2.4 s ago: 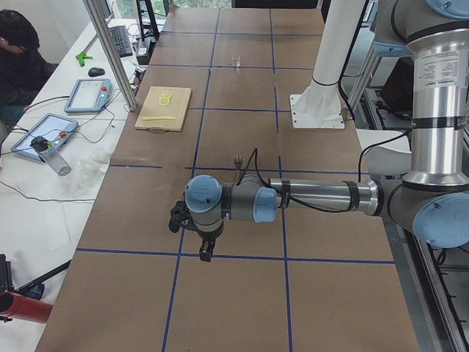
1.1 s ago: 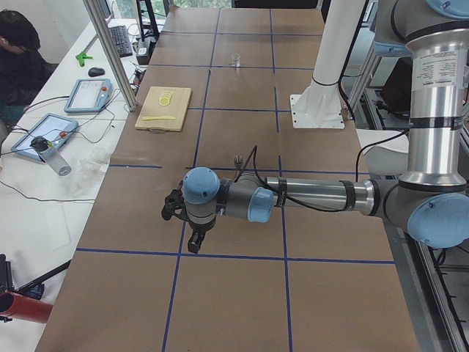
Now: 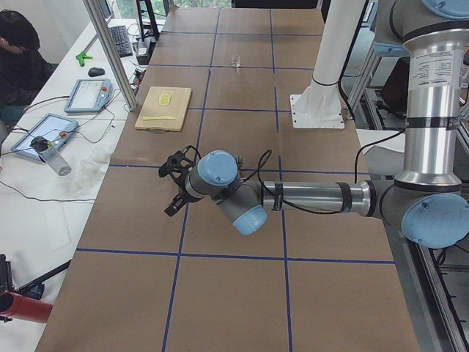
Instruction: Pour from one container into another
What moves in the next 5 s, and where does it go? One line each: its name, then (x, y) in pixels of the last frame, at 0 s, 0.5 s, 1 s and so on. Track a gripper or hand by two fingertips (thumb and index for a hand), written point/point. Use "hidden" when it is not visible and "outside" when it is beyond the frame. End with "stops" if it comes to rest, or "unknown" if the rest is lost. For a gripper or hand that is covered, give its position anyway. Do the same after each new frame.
robot's left gripper: (171, 207)/(189, 189) (189, 178)/(203, 159) (192, 163)/(200, 142) (187, 159)/(190, 137) (190, 155)/(191, 131) (199, 158)/(200, 135) (211, 161)/(213, 140) (222, 163)/(225, 145) (230, 165)/(235, 148) (235, 164)/(239, 148) (238, 167)/(242, 152)

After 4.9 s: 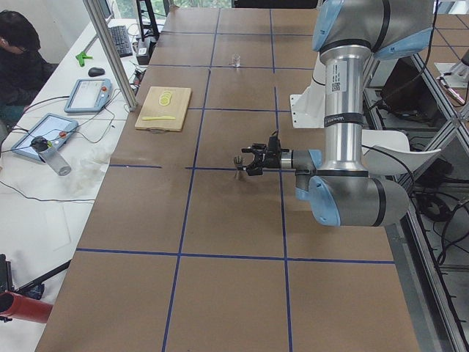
robot's left gripper: (238, 167)/(242, 152) (238, 167)/(242, 152) (238, 168)/(242, 153) (238, 168)/(243, 154) (238, 169)/(243, 155) (236, 171)/(240, 156) (235, 173)/(240, 158) (235, 174)/(239, 162) stops

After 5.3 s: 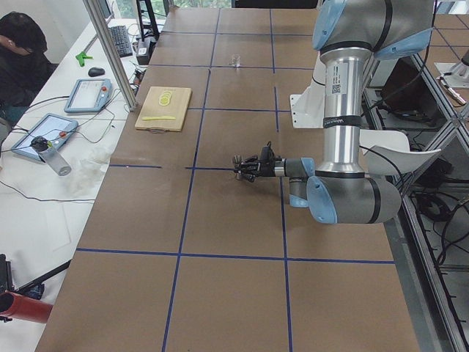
steel jigger: (237, 167) (235, 157) (233, 148) (231, 138) hidden hidden hidden hidden hidden hidden hidden
robot's left gripper: (234, 171)/(235, 167) (234, 167)/(235, 164) (234, 156)/(236, 153) (228, 142)/(231, 140) (224, 118)/(227, 118) (227, 95)/(231, 95) (227, 82)/(230, 82) (228, 75)/(232, 75) stops
robot's right gripper: (238, 7)/(237, 1) (238, 7)/(237, 1) (238, 6)/(237, 1) (238, 7)/(237, 1) (238, 6)/(237, 1) (237, 6)/(236, 1) (236, 6)/(235, 0) (236, 6)/(235, 0) (234, 4)/outside (232, 9)/(232, 4) (234, 21)/(237, 17)

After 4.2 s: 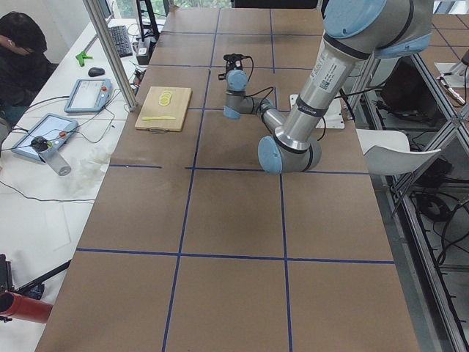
robot's right gripper: (233, 5)/outside (232, 14)/(234, 10) (236, 26)/(239, 21) (238, 39)/(241, 32) (239, 46)/(241, 39) (242, 52)/(243, 44) (242, 52)/(243, 45) (242, 54)/(243, 46) (241, 61)/(242, 53) (240, 65)/(241, 57) (239, 67)/(241, 59)

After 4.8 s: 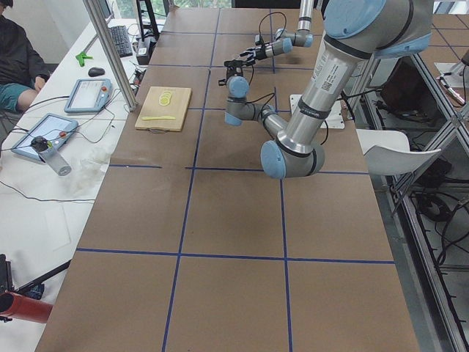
small clear glass beaker: (236, 61) (236, 61) (236, 61) (236, 61) (236, 61) (236, 61) (236, 61) (235, 59) (233, 56) (231, 54) (230, 52)
human hand on the left: outside outside outside outside outside outside (19, 63)/(23, 66) (33, 54)/(38, 58) (48, 44)/(53, 49) outside outside
human hand on the right: (36, 87)/(39, 91) outside outside outside outside outside (19, 64)/(24, 71) (35, 64)/(38, 71) (52, 63)/(53, 70) (54, 61)/(55, 67) (56, 59)/(58, 64)
robot's right gripper: (240, 66)/(241, 58) (239, 68)/(240, 60) (236, 66)/(238, 57) (235, 65)/(237, 57) (234, 65)/(236, 59) (234, 65)/(235, 60) (234, 64)/(235, 60) (232, 62)/(233, 57) (231, 62)/(231, 57) (229, 66)/(229, 61) (227, 62)/(226, 56)

